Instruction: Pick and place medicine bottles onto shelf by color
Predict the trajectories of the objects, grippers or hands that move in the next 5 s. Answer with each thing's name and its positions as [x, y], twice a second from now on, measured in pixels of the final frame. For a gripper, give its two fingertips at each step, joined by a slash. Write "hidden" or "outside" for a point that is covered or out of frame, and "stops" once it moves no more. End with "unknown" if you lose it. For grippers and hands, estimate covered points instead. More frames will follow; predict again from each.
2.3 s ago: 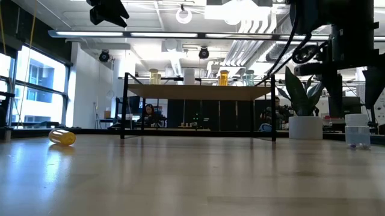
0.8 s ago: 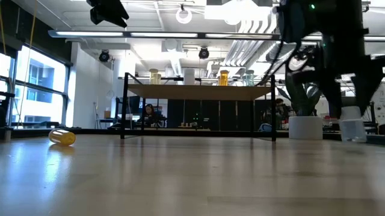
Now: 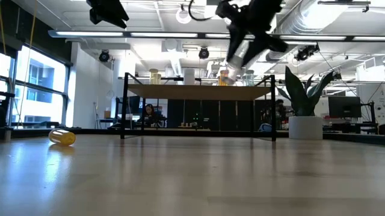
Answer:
clear bottle with white cap: [232, 70] [219, 53] [207, 35] [196, 35] [190, 58] [189, 72] [189, 76] stops
robot's right gripper: [230, 64]/[239, 69] [211, 31]/[218, 36] [205, 11]/[210, 16] [195, 28]/[198, 31] [188, 52]/[190, 55] [190, 67]/[192, 68] [189, 69]/[191, 70] [188, 68]/[190, 69] [188, 68]/[190, 69] [186, 67]/[189, 68] [187, 48]/[191, 51]

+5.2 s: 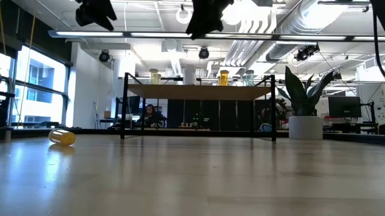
robot's left gripper: [113, 30]/[116, 21] [88, 11]/outside [16, 10]/outside outside outside outside outside outside outside outside outside
robot's right gripper: [187, 35]/[191, 40] [188, 22]/[194, 29] [183, 11]/[189, 21] [181, 6]/[188, 17] [182, 7]/[189, 18] [184, 6]/[190, 17] [184, 7]/[190, 17] [184, 6]/[190, 17] [183, 6]/[189, 17] [183, 6]/[189, 17] outside

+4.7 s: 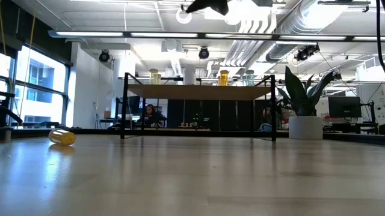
green medicine bottle: hidden hidden [24, 7] [82, 12] [124, 13] [140, 12] [148, 4] [151, 0] [151, 1] [156, 3] [164, 4]
robot's left gripper: outside outside [20, 41]/[4, 27] [88, 33]/[80, 24] [131, 32]/[127, 26] [147, 29]/[145, 24] [153, 17]/[151, 12] [154, 11]/[152, 6] [155, 11]/[154, 6] [156, 13]/[154, 7] [156, 15]/[154, 5]
robot's right gripper: outside/[187, 12] outside outside outside outside outside outside outside outside outside outside

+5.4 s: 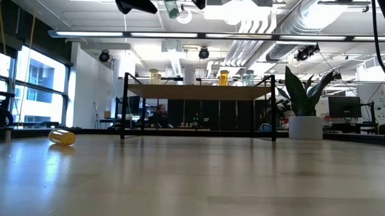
green medicine bottle: [170, 5] [201, 2] [229, 6] [247, 36] [252, 56] [252, 70] [254, 75] stops
robot's left gripper: [156, 13]/[155, 1] [161, 8]/outside [159, 19]/[161, 11] [156, 22]/[159, 14] [155, 24]/[159, 18] stops
robot's right gripper: outside outside [223, 2]/[225, 5] [242, 28]/[245, 31] [249, 51]/[252, 53] [251, 63]/[254, 65] [249, 69]/[252, 71] [249, 70]/[253, 72] [250, 70]/[254, 72] [249, 70]/[254, 73] [246, 63]/[252, 66]

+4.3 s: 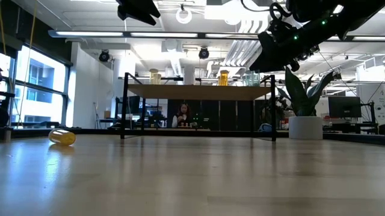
robot's left gripper: [155, 24]/[159, 18] [155, 24]/[159, 18] [155, 24]/[159, 17] [143, 34]/[146, 26] [127, 36]/[127, 26] [122, 29]/[118, 17] [117, 24]/[111, 10] [112, 18]/[103, 2] [110, 17]/outside stops
robot's right gripper: [249, 70]/[254, 72] [248, 69]/[254, 72] [245, 54]/[250, 57] [245, 26]/[251, 31] [249, 11]/[255, 24] [274, 18]/[287, 33] [324, 34]/[349, 48] outside outside outside outside

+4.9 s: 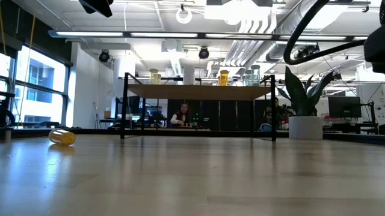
pale yellow medicine bottle: hidden hidden [261, 94] [193, 41] [153, 13] [154, 21] [155, 23] [155, 23] [155, 23] [154, 28] [149, 37]
robot's left gripper: [110, 17]/outside [108, 16]/outside [105, 16]/outside [107, 16]/outside [128, 13]/outside [149, 17]/outside [154, 29]/[149, 12] [156, 28]/[152, 14] [156, 24]/[153, 14] [155, 25]/[153, 15] [148, 40]/[146, 34]
robot's right gripper: outside outside [259, 97]/[270, 112] [144, 10]/[149, 24] [150, 13]/[153, 22] [153, 24]/[156, 31] [153, 26]/[157, 33] [153, 25]/[156, 32] [153, 24]/[156, 32] [153, 24]/[157, 35] [160, 29]/[166, 43]

